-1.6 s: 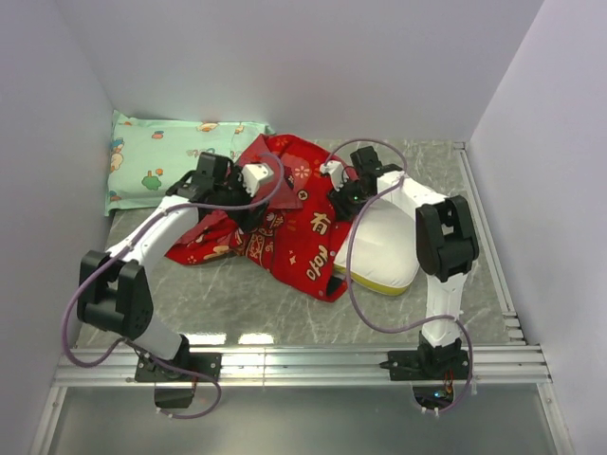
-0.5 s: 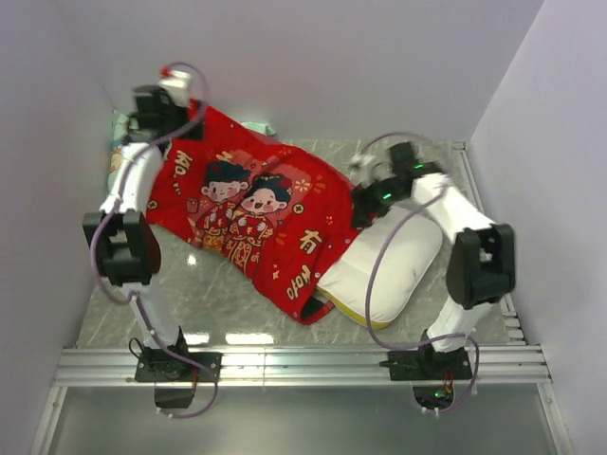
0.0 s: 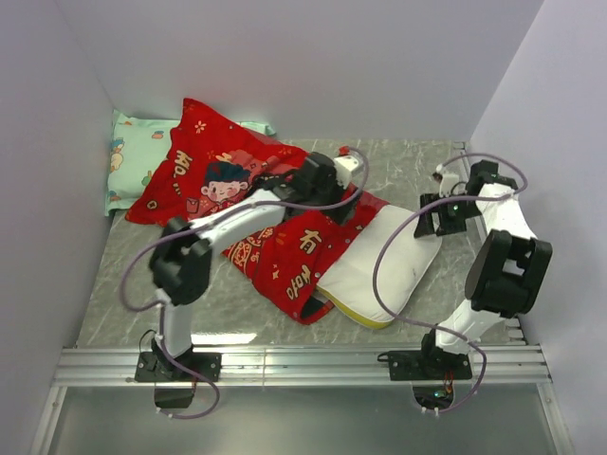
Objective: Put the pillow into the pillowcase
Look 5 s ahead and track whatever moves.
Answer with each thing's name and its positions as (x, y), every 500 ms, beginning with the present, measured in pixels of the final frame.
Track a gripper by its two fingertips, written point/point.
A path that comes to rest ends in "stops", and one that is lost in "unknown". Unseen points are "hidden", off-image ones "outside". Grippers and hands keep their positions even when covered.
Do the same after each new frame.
red printed pillowcase: (256, 210) (259, 209) (262, 209) (262, 209) (260, 209) (258, 256) (252, 282) stops
white pillow with yellow edge: (366, 258) (356, 261) (347, 264) (349, 265) (344, 269) (343, 291) (334, 297) (333, 298) (331, 296) (327, 294) (323, 296)
robot's left gripper: (333, 199)/(354, 216) (354, 217)/(355, 217) (389, 211)/(389, 211) (327, 220)/(348, 237) (303, 278)/(312, 288) (351, 310)/(352, 311) (305, 227)/(317, 246) (286, 250)/(301, 257) (353, 233)/(353, 233) (318, 219)/(334, 227) (309, 225)/(319, 230)
robot's right gripper: (414, 236)/(435, 235) (407, 246)/(410, 246) (388, 247)/(388, 247) (387, 251)/(405, 251) (382, 270)/(394, 273) (372, 270)/(372, 270) (370, 261)/(375, 266) (368, 248)/(378, 249) (362, 253)/(362, 253) (365, 254)/(365, 254) (366, 258)/(366, 258)

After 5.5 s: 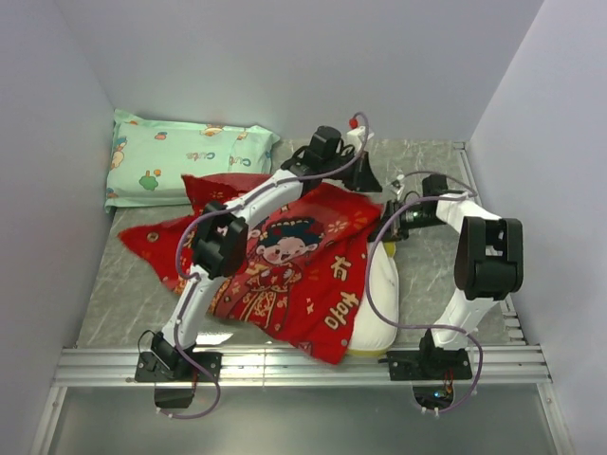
red printed pillowcase: (273, 258) (273, 254) (275, 251) (276, 243) (276, 242) (272, 252) (268, 268) (264, 282) (264, 282) (264, 282) (287, 270)
white pillow with yellow edge: (328, 277) (334, 265) (332, 264) (335, 252) (333, 250) (334, 256) (338, 265) (341, 273) (341, 273) (341, 273) (352, 271)
robot's left gripper: (381, 190)/(381, 190) (268, 193)/(285, 202) (278, 284)/(285, 293) (315, 252)/(317, 254) (350, 271)/(355, 286) (299, 288)/(306, 303) (354, 297)/(354, 298) (337, 290)/(341, 307) (274, 205)/(289, 220) (283, 205)/(300, 214) (279, 212)/(296, 221)
robot's right gripper: (367, 239)/(367, 239) (386, 219)/(401, 225) (379, 266)/(390, 269) (378, 243)/(378, 243) (374, 245)/(374, 245) (374, 249)/(374, 249) (373, 249)/(373, 249) (377, 250)/(377, 250) (387, 205)/(395, 205) (351, 197)/(357, 199) (416, 191)/(416, 191)

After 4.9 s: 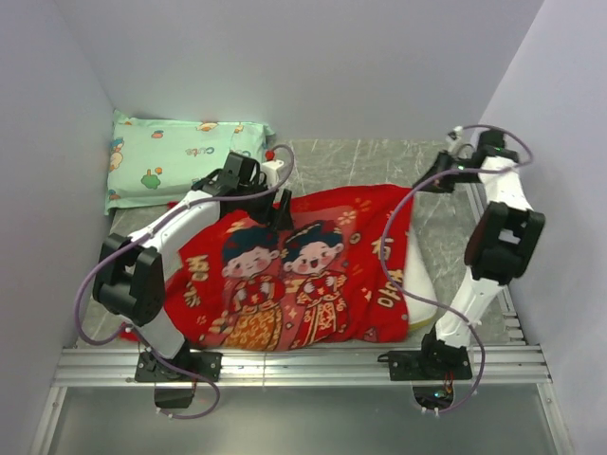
red printed pillowcase: (285, 271) (300, 265) (352, 254) (366, 224) (372, 205) (370, 191) (374, 191) (374, 191) (366, 182) (345, 170) (342, 150)
white pillow with yellow edge: (351, 271) (362, 271) (394, 273) (391, 266) (376, 236) (370, 218) (370, 219) (370, 219) (359, 218) (342, 181) (342, 151)
robot's left gripper: (276, 218)/(294, 228) (292, 223)/(307, 234) (339, 223)/(343, 226) (274, 213)/(288, 220) (311, 205)/(322, 209) (263, 223)/(277, 236) (292, 234)/(302, 250) (303, 236)/(304, 237) (289, 209)/(289, 209) (240, 116)/(240, 116) (235, 82)/(235, 82)
robot's right gripper: (411, 188)/(411, 188) (425, 226)/(425, 226) (468, 252)/(468, 252) (455, 273)/(455, 273) (425, 275)/(425, 275) (419, 260)/(436, 254) (447, 266)/(468, 254) (434, 272)/(446, 260) (446, 215)/(446, 215) (464, 148)/(464, 148) (482, 117)/(482, 117)

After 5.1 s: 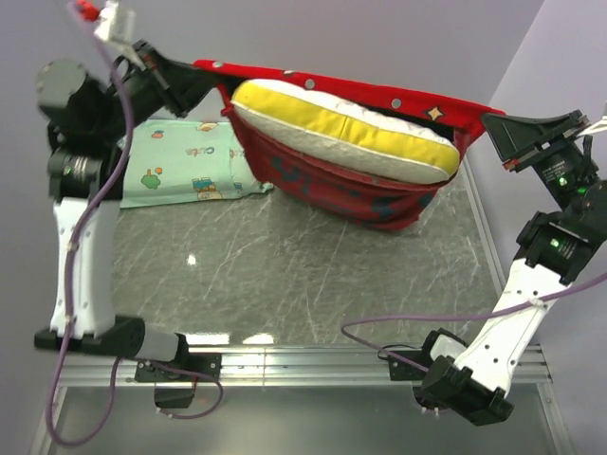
red printed pillowcase: (343, 144) (333, 131) (340, 135) (356, 155) (340, 147) (362, 135) (405, 86) (377, 188) (360, 231) (349, 241) (350, 241)
white pillow with yellow edge: (343, 144) (327, 134) (332, 134) (352, 152) (338, 161) (352, 148) (403, 104) (378, 193) (360, 227) hidden hidden
robot's left gripper: (218, 71)/(218, 71) (233, 92)/(233, 92) (200, 83)/(200, 83) (162, 33)/(162, 33) (192, 63)/(192, 63) (264, 35)/(264, 35) outside (235, 159)/(235, 159) (209, 197)/(209, 197) (169, 229)/(176, 252) (273, 243)/(276, 270)
robot's right gripper: (488, 111)/(488, 111) (504, 97)/(504, 97) (486, 112)/(486, 112) (519, 89)/(519, 89) (521, 86)/(521, 86) (533, 41)/(533, 41) outside (428, 214)/(428, 214) (383, 290)/(393, 271) (412, 233)/(433, 213) (402, 209)/(420, 201)

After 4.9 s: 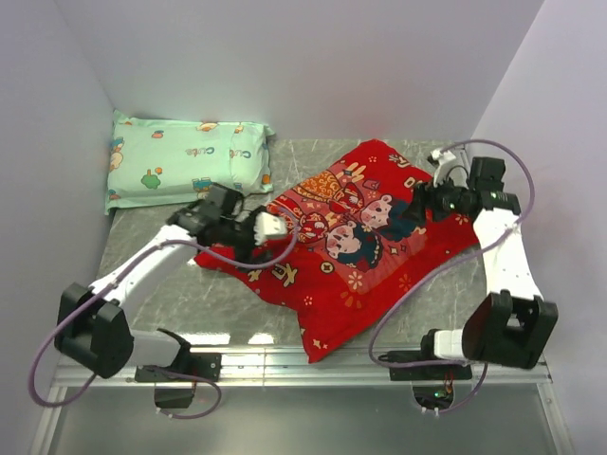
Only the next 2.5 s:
red printed pillowcase: (349, 241) (355, 243) (345, 254) (342, 243) (364, 217) (364, 216)
robot's left gripper: (265, 239)/(268, 267) (288, 283)/(287, 286) (249, 302)/(242, 319) (265, 254)/(271, 265) (265, 198)/(282, 214) (218, 192)/(244, 206)
robot's right gripper: (403, 215)/(421, 205) (396, 220)/(413, 218) (397, 226)/(413, 224) (401, 240)/(418, 237) (410, 236)/(431, 232) (404, 228)/(428, 219)

